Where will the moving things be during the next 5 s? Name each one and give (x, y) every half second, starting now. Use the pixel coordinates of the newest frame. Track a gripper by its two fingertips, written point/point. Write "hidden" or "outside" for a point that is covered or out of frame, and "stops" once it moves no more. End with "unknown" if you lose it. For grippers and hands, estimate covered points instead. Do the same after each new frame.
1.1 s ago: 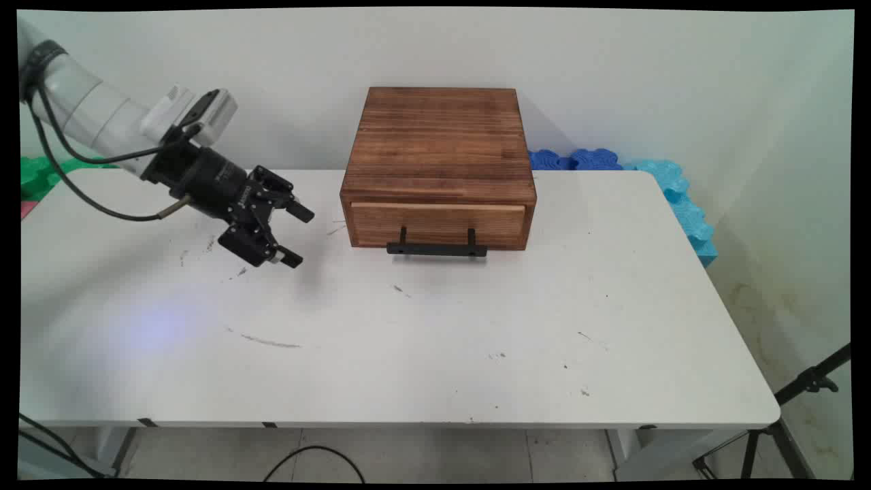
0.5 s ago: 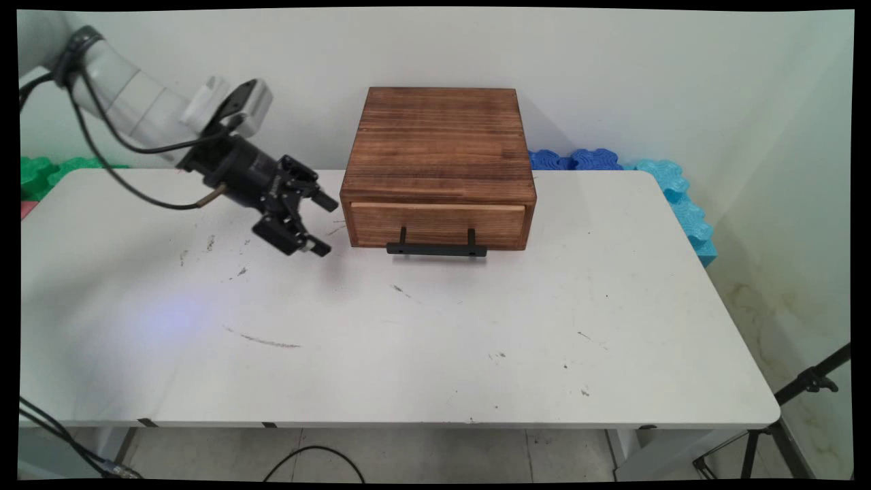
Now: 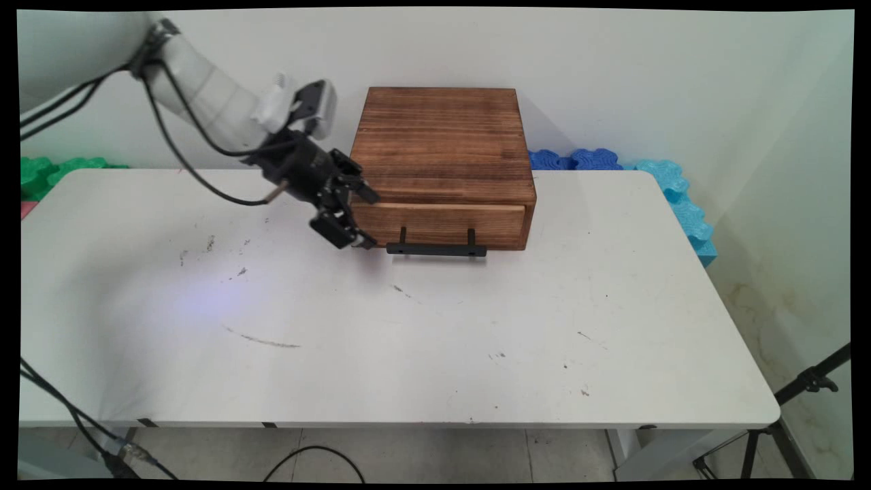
wooden drawer with black handle: (437, 227) (437, 227) (437, 227) (437, 227) (437, 227) (437, 228) (437, 233) (438, 241) (439, 249) (440, 260) (440, 271)
blue packet: hidden hidden hidden hidden hidden hidden hidden hidden (434, 212) (433, 227) (433, 243)
round orange and black item: hidden hidden hidden hidden hidden hidden hidden hidden (481, 205) (484, 220) (485, 236)
black robot gripper: (377, 200)/(373, 245) (406, 212)/(403, 258) (423, 227)/(421, 272) (430, 238)/(429, 284) (433, 245)/(432, 290) (434, 251)/(433, 296) (433, 261)/(431, 308) (429, 276)/(427, 325) (425, 293)/(423, 344) (420, 315)/(417, 371) (417, 339)/(412, 399)

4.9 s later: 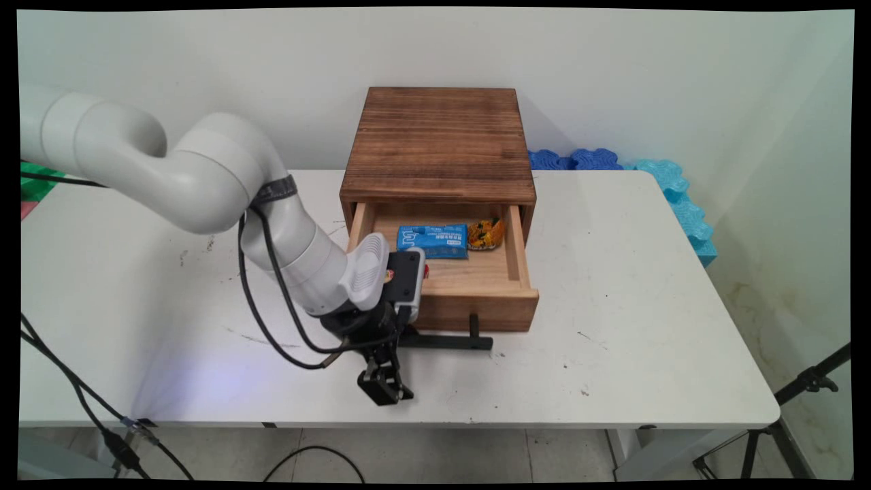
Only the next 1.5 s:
wooden drawer with black handle: (440, 270) (441, 281) (441, 289) (441, 294)
blue packet: (433, 241) (431, 257) (431, 267) (430, 275)
round orange and black item: (485, 234) (486, 248) (487, 259) (487, 267)
small red item: (416, 271) (415, 289) (414, 302) (413, 311)
black robot gripper: (416, 336)/(412, 396) (419, 358)/(411, 420) (419, 372)/(411, 438) (419, 383)/(410, 453)

